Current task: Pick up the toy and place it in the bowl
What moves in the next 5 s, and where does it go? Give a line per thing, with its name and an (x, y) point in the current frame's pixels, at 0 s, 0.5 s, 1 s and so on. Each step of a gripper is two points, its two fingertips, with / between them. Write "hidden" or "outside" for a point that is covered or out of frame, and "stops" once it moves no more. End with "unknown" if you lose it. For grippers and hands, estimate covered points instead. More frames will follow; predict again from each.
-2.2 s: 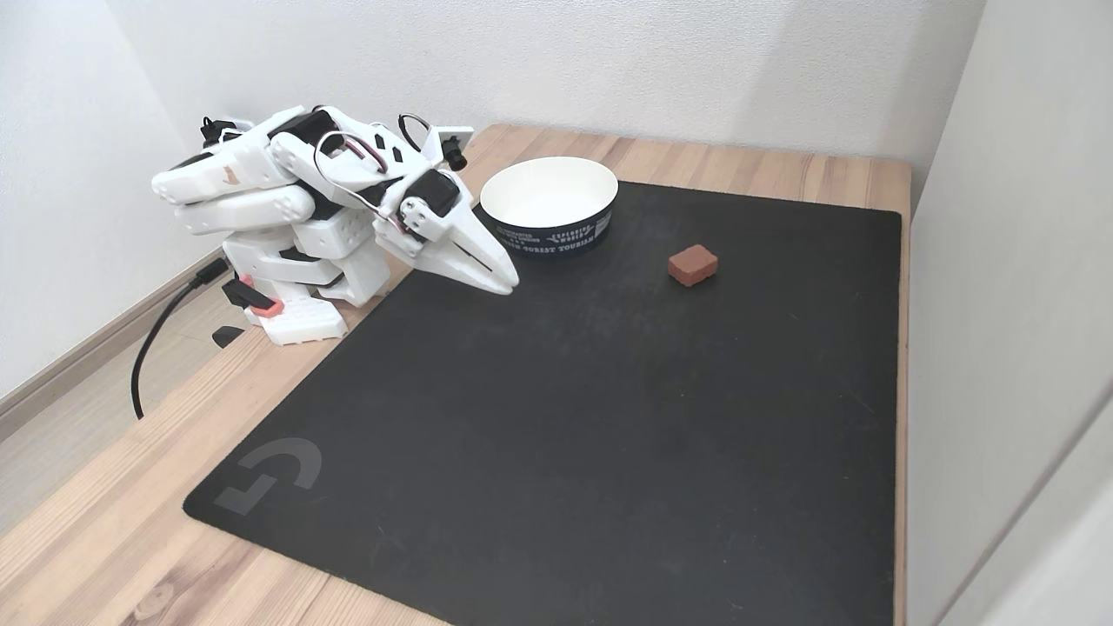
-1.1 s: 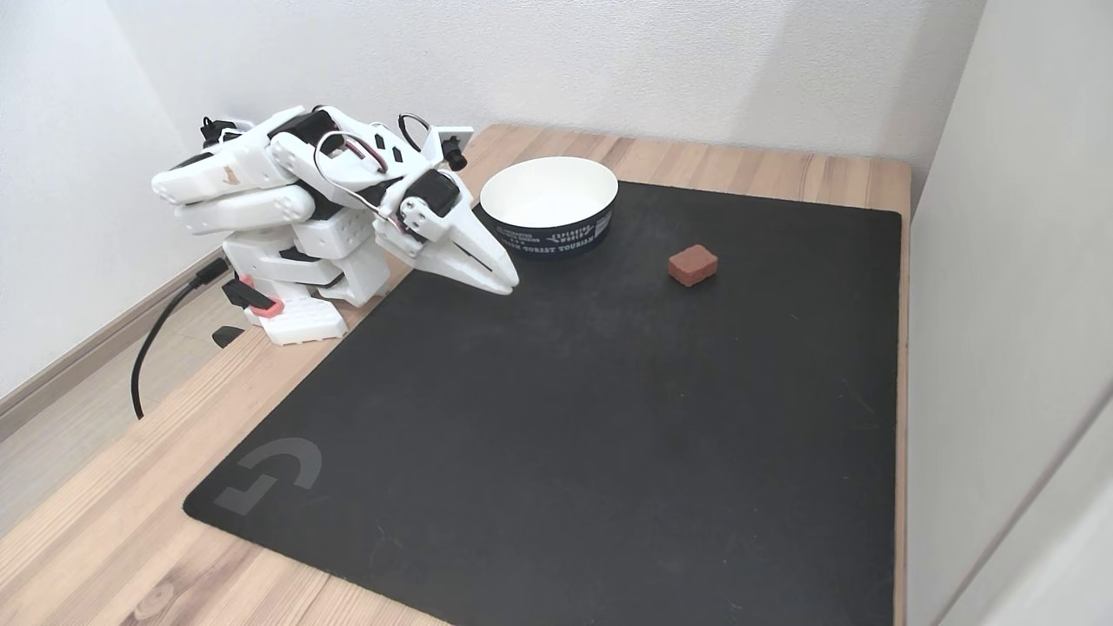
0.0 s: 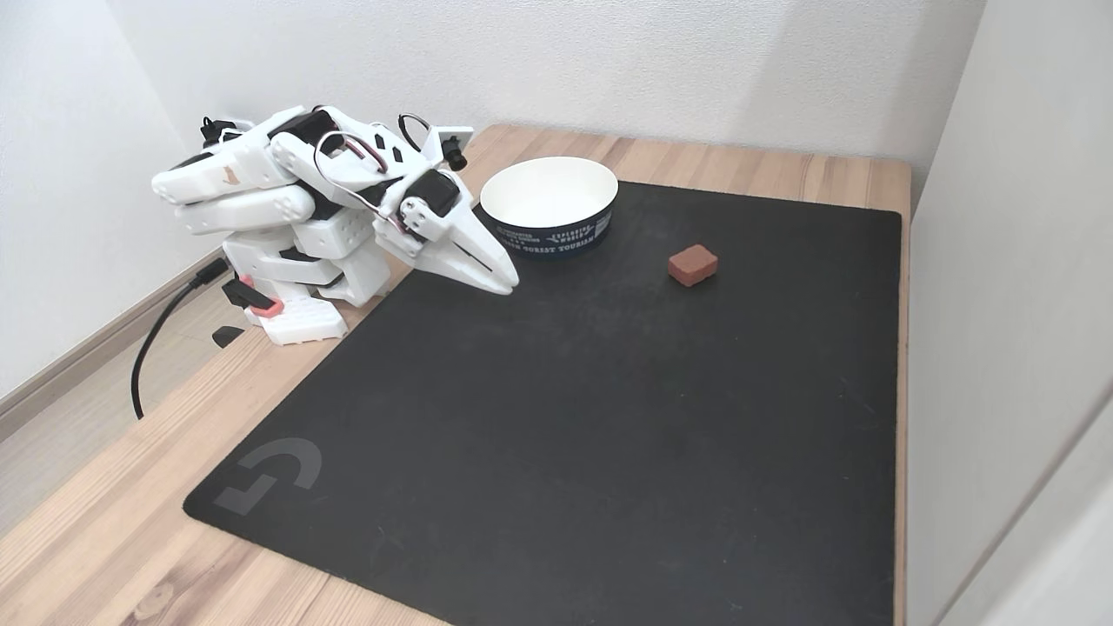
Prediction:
gripper: (507, 297)/(507, 297) (507, 297)/(507, 297) (507, 297)/(507, 297) (506, 292)/(506, 292) (529, 229)/(529, 229) (610, 214)/(611, 214) (680, 243)/(680, 243) (699, 247)/(699, 247) (697, 246)/(696, 246) (695, 243)/(695, 243) (697, 253)/(697, 253)

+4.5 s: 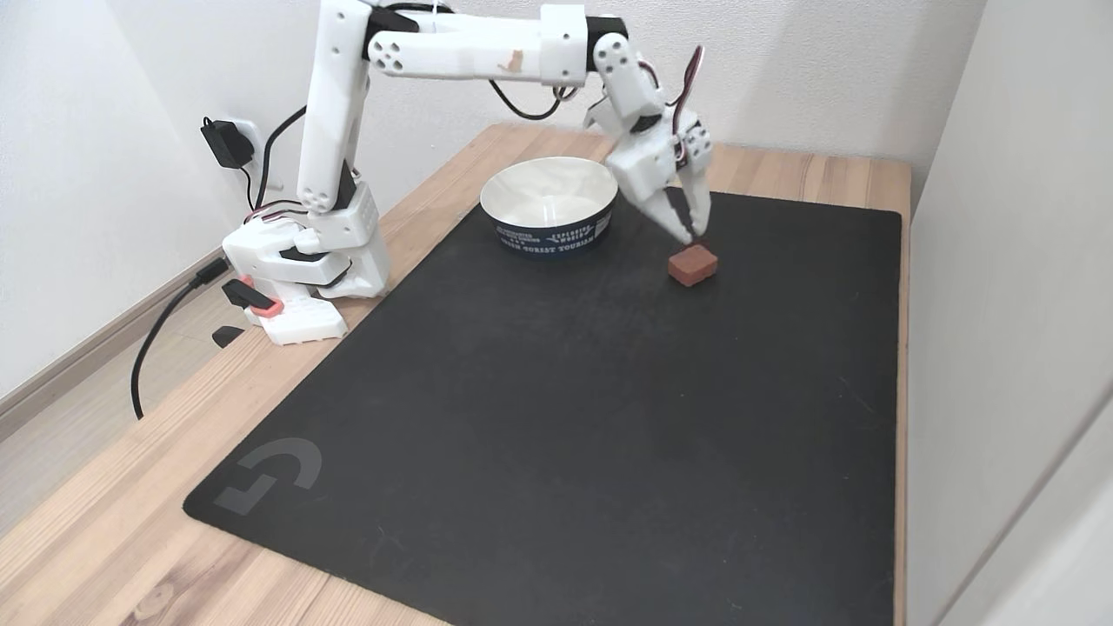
small brown toy block: (692, 264) (692, 264) (692, 264) (692, 264) (692, 264) (692, 264) (692, 264) (691, 265) (689, 267) (687, 268) (691, 217)
gripper: (695, 243)/(695, 243) (697, 253)/(697, 253) (687, 243)/(687, 243) (691, 240)/(691, 240) (666, 252)/(642, 225) (663, 264)/(636, 238) (669, 294)/(643, 265) (664, 306)/(640, 278) (664, 307)/(648, 287) (665, 305)/(657, 296) (676, 263)/(669, 258)

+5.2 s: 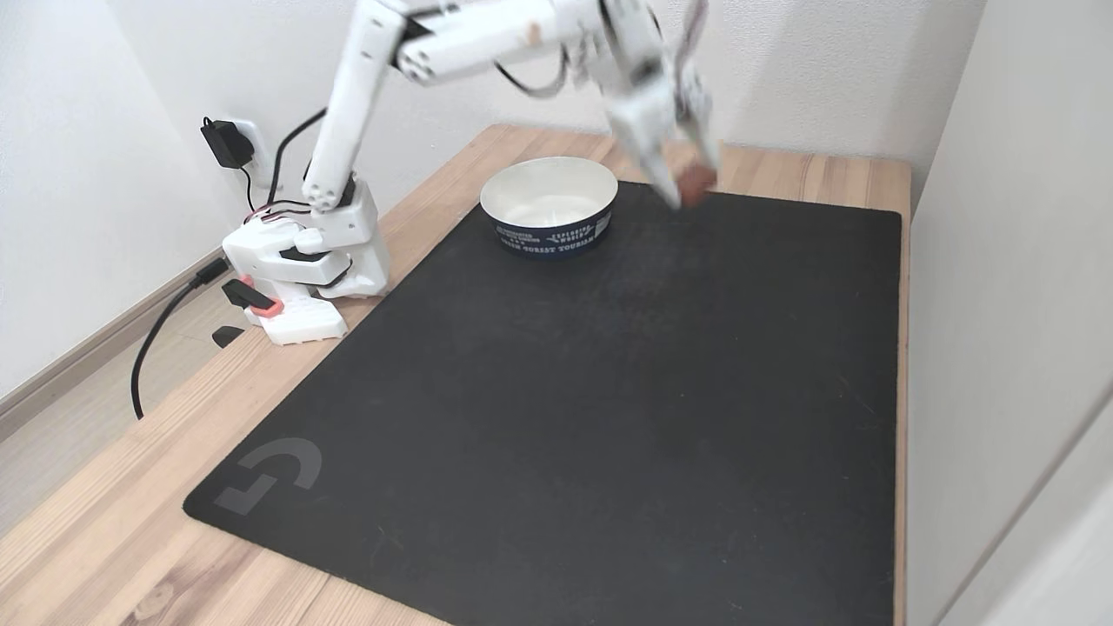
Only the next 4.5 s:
small brown toy block: (694, 183) (609, 108) (570, 165) (564, 194) (579, 205) stops
gripper: (687, 194)/(680, 190) (605, 133)/(600, 130) (552, 196)/(548, 191) (550, 207)/(541, 195) (564, 185)/(560, 179) (537, 217)/(537, 216) (508, 285)/(508, 285) (503, 303)/(503, 303) stops

